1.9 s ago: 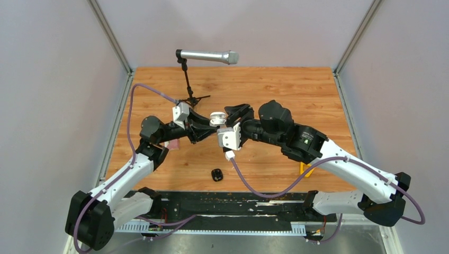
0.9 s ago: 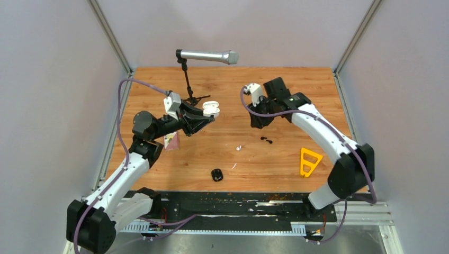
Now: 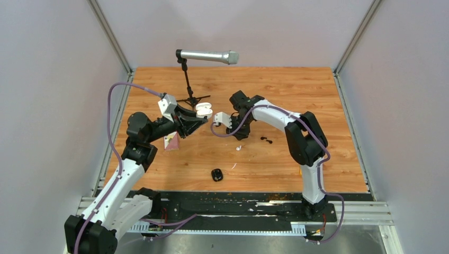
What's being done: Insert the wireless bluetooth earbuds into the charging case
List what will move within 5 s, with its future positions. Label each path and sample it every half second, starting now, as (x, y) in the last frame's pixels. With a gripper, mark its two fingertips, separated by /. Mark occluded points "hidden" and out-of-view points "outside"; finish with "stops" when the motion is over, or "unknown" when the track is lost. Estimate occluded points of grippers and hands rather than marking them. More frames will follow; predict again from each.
robot's right gripper: (239, 139)/(239, 135) (241, 144)/(241, 140) (239, 151)/(239, 147) (238, 154)/(237, 150) (238, 151)/(239, 148) (237, 152)/(238, 149) (237, 153)/(238, 150) (237, 153)/(237, 150) (237, 152)/(237, 150) (236, 145)/(236, 142) (242, 114)/(243, 111)

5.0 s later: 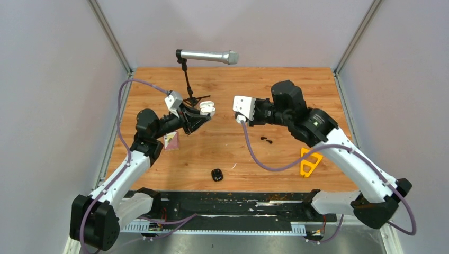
white charging case: (207, 108) (207, 108) (207, 107) (207, 106) (207, 106) (207, 106) (206, 106) (207, 106) (210, 114) (212, 121) (212, 124)
robot's left gripper: (209, 113)/(211, 117) (211, 113)/(213, 117) (210, 111)/(212, 115) (210, 111)/(212, 115) (209, 110)/(212, 114) (209, 110)/(212, 114) (210, 112)/(212, 115) (209, 111)/(212, 115) (212, 120)/(214, 124) (213, 127)/(214, 131) (213, 127)/(214, 132)
robot's right gripper: (240, 111)/(241, 107) (214, 102)/(215, 99) (207, 106)/(207, 102) (204, 106)/(205, 102) (205, 106)/(205, 102) (204, 107)/(205, 103) (205, 111)/(205, 103) (209, 117)/(209, 106) (231, 111)/(235, 94) (221, 133)/(221, 120) (220, 134)/(220, 121)

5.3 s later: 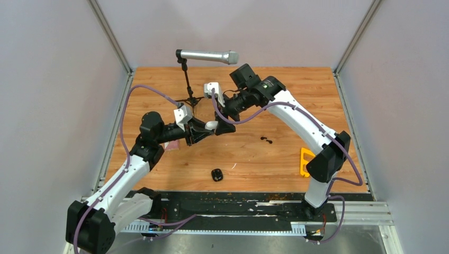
white charging case: (211, 126) (210, 124) (209, 129) (207, 140) (206, 141) (204, 140) (203, 140) (203, 140) hidden hidden hidden
robot's left gripper: (213, 127)/(214, 132) (213, 126)/(215, 129) (209, 132)/(211, 133) (207, 146)/(210, 145) (205, 146)/(209, 145) (201, 146)/(208, 143) (196, 143)/(204, 141) (183, 131)/(199, 133) (165, 135)/(180, 131) stops
robot's right gripper: (216, 134)/(216, 121) (217, 137)/(216, 123) (249, 129)/(253, 114) (261, 138)/(266, 124) (261, 137)/(266, 122) (261, 137)/(266, 122) (261, 138)/(265, 123) (242, 158)/(239, 148) (230, 173)/(219, 164) (217, 175)/(205, 167) (214, 181)/(205, 176)

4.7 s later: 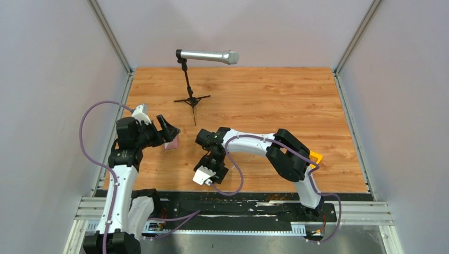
black charging case: hidden hidden hidden (217, 175) (217, 175) hidden hidden hidden (232, 101) stops
robot's left gripper: (164, 135)/(179, 130) (164, 135)/(179, 130) (169, 133)/(182, 129) (170, 133)/(183, 129) (170, 132)/(183, 129) (171, 133)/(183, 129) (193, 127)/(203, 128) (221, 102)/(228, 112) (230, 102)/(233, 108) (232, 100)/(234, 104) (233, 100)/(234, 103)
robot's right gripper: (217, 180)/(204, 173) (214, 181)/(205, 176) (219, 178)/(209, 170) (221, 176)/(212, 168) (220, 178)/(212, 169) (217, 176)/(212, 168) (233, 139)/(233, 129) (237, 110)/(241, 99) (234, 109)/(238, 97) (232, 107)/(236, 95) (232, 106)/(236, 93)

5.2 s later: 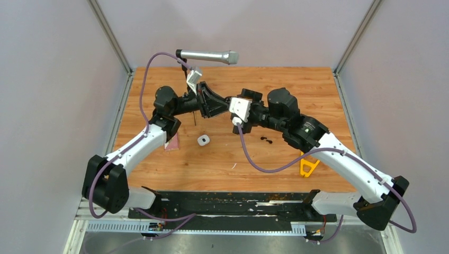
black charging case: (229, 103) (227, 130) (225, 132) (226, 132) (227, 132) (226, 130) (226, 128) stops
robot's left gripper: (232, 104)/(233, 107) (227, 130)/(227, 135) (227, 131)/(227, 137) (227, 131)/(227, 136) (227, 134)/(227, 139) (226, 132)/(227, 137) (225, 130)/(226, 135) stops
robot's right gripper: (231, 119)/(237, 97) (234, 135)/(236, 116) (230, 138)/(231, 127) (232, 128)/(234, 118) (231, 122)/(235, 111) (262, 127)/(266, 121) (269, 139)/(274, 136) (266, 134)/(270, 132) (267, 133)/(271, 131) (267, 135)/(270, 132) (262, 140)/(265, 138)

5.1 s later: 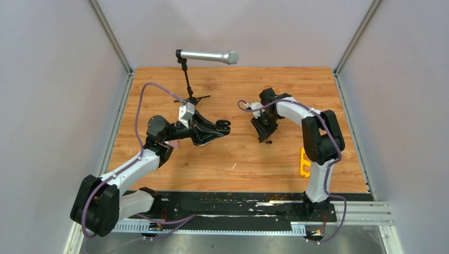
black earbud: (261, 140) (261, 140) (260, 140) (260, 140) (260, 140) (260, 140) (260, 140) (260, 140) (259, 137) (253, 122) (248, 110)
robot's right gripper: (262, 140)/(265, 138) (258, 135)/(262, 132) (259, 138)/(263, 135) (257, 138)/(262, 135) (258, 141)/(262, 138) (258, 141)/(262, 138) (257, 139)/(261, 137) (258, 140)/(261, 137) (258, 138)/(260, 136) (253, 114)/(255, 112) (233, 113)/(234, 108)

